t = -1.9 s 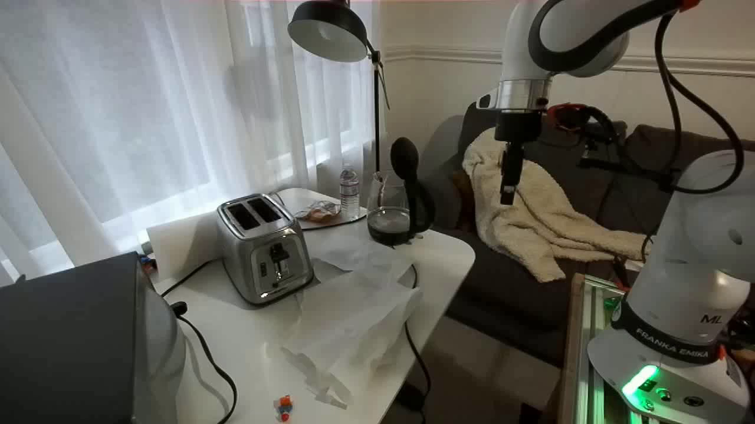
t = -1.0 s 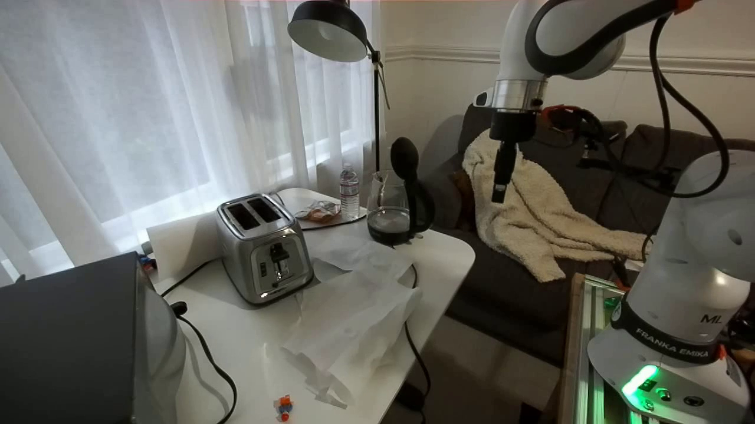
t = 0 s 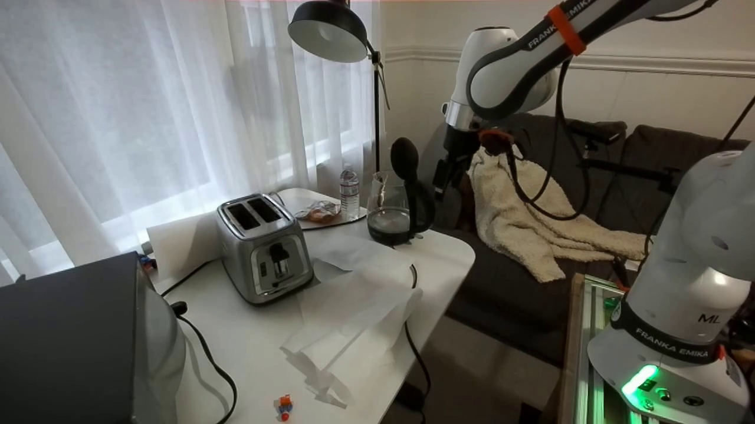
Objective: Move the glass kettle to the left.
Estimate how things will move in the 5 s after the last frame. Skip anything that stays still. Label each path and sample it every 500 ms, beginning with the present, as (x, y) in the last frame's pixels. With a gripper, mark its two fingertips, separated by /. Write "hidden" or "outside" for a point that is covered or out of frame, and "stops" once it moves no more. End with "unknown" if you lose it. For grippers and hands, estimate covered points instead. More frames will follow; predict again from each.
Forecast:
glass kettle with black handle and lid: (398, 203) (398, 203) (398, 203) (396, 203) (395, 203) (394, 202) (392, 202) (390, 202) (382, 200) (376, 199) (382, 228)
gripper: (455, 188)/(439, 200) (444, 181)/(427, 193) (435, 184)/(418, 197) (423, 191)/(411, 199) (417, 191)/(407, 197) (417, 187)/(402, 195) (412, 190)/(403, 196) (411, 190)/(403, 195) (402, 191)/(393, 197) (396, 187)/(388, 193) (402, 209)/(399, 217)

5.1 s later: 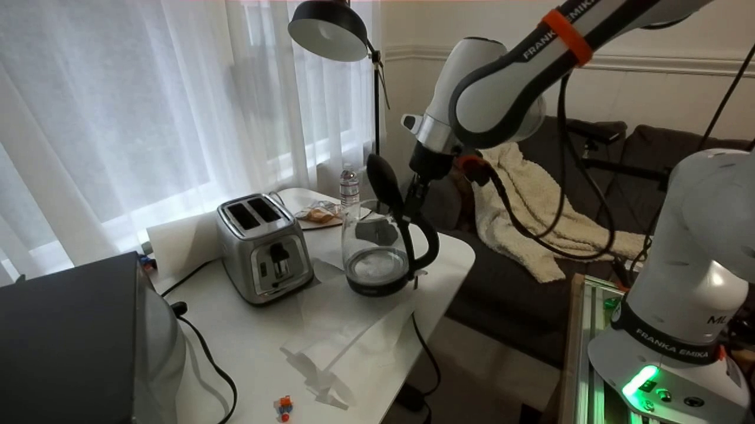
glass kettle with black handle and lid: (385, 238) (376, 268) (372, 287) (375, 303) (352, 348) (329, 393) (304, 404) (281, 397) (278, 377) (280, 385) (280, 387)
gripper: (404, 217)/(402, 226) (391, 236)/(396, 249) (393, 251)/(398, 265) (395, 266)/(402, 280) (380, 310)/(396, 329) (353, 362)/(372, 385) (321, 370)/(336, 394) (305, 365)/(318, 389) (304, 340)/(314, 361) (304, 352)/(315, 374) (295, 341)/(313, 376)

